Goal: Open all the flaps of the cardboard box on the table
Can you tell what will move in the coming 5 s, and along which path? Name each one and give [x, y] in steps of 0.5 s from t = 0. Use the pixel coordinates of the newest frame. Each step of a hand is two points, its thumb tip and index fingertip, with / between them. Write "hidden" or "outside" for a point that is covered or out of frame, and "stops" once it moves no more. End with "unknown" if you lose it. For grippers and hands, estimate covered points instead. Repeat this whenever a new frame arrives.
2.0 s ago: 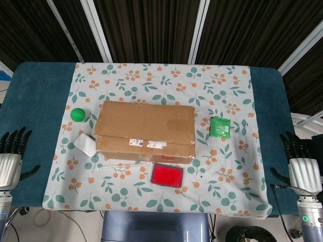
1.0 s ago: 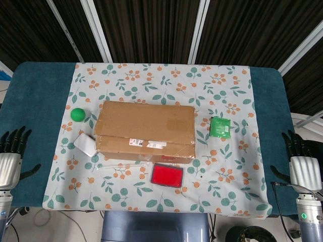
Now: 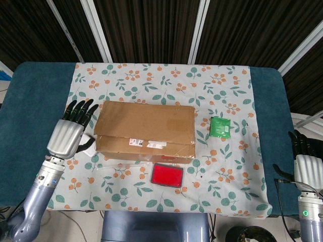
left robot hand: [94, 139]/[97, 105] [110, 136]/[119, 104] [116, 113]/[127, 81] [111, 79]/[122, 48] [104, 74]/[111, 41] [84, 113]/[84, 76] [45, 150]/[35, 115] [40, 157]/[27, 123] stops
right robot hand: [274, 165]/[289, 132] [274, 164]/[289, 132] [274, 165]/[290, 132] [276, 164]/[293, 132] [276, 163]/[293, 132] [276, 164]/[292, 131] [267, 153]/[276, 122] [241, 117]/[234, 92] [188, 107]/[176, 95] [171, 106]/[162, 100] [170, 111]/[162, 107]

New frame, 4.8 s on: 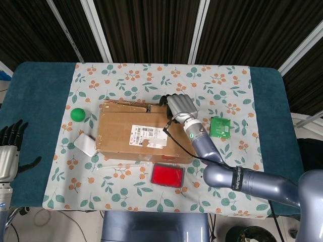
right robot hand: [169, 109]/[160, 105] [171, 114]/[163, 110] [173, 116]/[165, 111] [174, 118]/[166, 112] [173, 118]/[166, 113] [172, 118]/[166, 113] [169, 118]/[164, 112] [166, 116]/[161, 110] [163, 115]/[156, 109] [159, 119]/[153, 111] [160, 126]/[154, 118]

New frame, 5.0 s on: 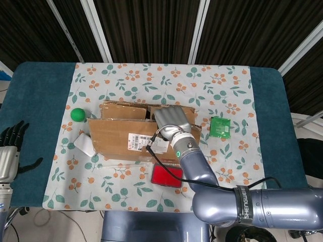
left robot hand: [42, 158]/[29, 124] [42, 159]/[29, 124] [42, 159]/[29, 124] [43, 159]/[30, 124] [43, 159]/[30, 124] [43, 159]/[31, 124] [44, 158]/[34, 124] [51, 154]/[49, 121] [80, 142]/[93, 115] [119, 135]/[143, 118] [144, 139]/[162, 130]
right robot hand: [160, 126]/[154, 118] [159, 130]/[154, 122] [160, 138]/[155, 130] [159, 149]/[154, 140] [164, 151]/[158, 141] [181, 143]/[174, 125] [221, 129]/[217, 95] [263, 150]/[269, 115] [273, 155]/[286, 123] [273, 154]/[290, 123] [275, 153]/[293, 122]

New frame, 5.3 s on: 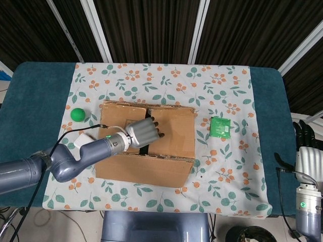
left robot hand: [147, 142]/[164, 135] [145, 144]/[157, 139] [142, 142]/[154, 138] [136, 141]/[150, 131] [129, 137]/[143, 124] [110, 134]/[123, 120] [77, 133]/[90, 119] [54, 139]/[68, 123] [49, 143]/[59, 114] [35, 155]/[27, 122] [33, 157]/[20, 125]
right robot hand: [275, 153]/[294, 122] [276, 153]/[294, 122] [277, 152]/[296, 122] [276, 152]/[295, 122] [276, 152]/[296, 122] [274, 153]/[293, 123] [272, 154]/[291, 123] [272, 154]/[290, 124] [270, 152]/[286, 121] [250, 142]/[254, 110] [203, 131]/[191, 110]

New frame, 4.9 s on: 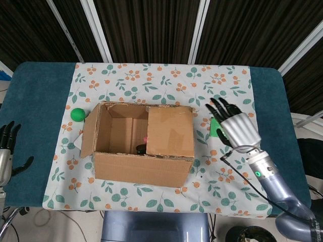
brown cardboard box: [144, 138] [144, 138] [144, 138] [144, 138] [144, 138] [144, 138] [145, 138] [147, 136] [151, 135] [153, 135] [153, 135]
right robot hand: [218, 130]/[206, 105] [145, 139]/[133, 130] [132, 141]/[119, 134] [144, 136]/[135, 131] [148, 134]/[140, 129] [149, 128]/[139, 123] [154, 121]/[144, 113] [165, 111]/[154, 101] [177, 103]/[166, 92] [185, 98]/[174, 86] [194, 95]/[183, 82]

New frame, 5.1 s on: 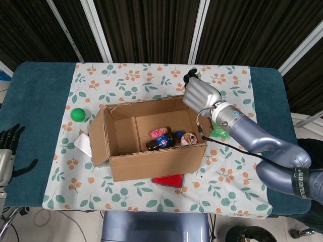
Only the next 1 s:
right robot hand: [195, 94]/[185, 82] [213, 96]/[207, 85] [232, 102]/[225, 91]

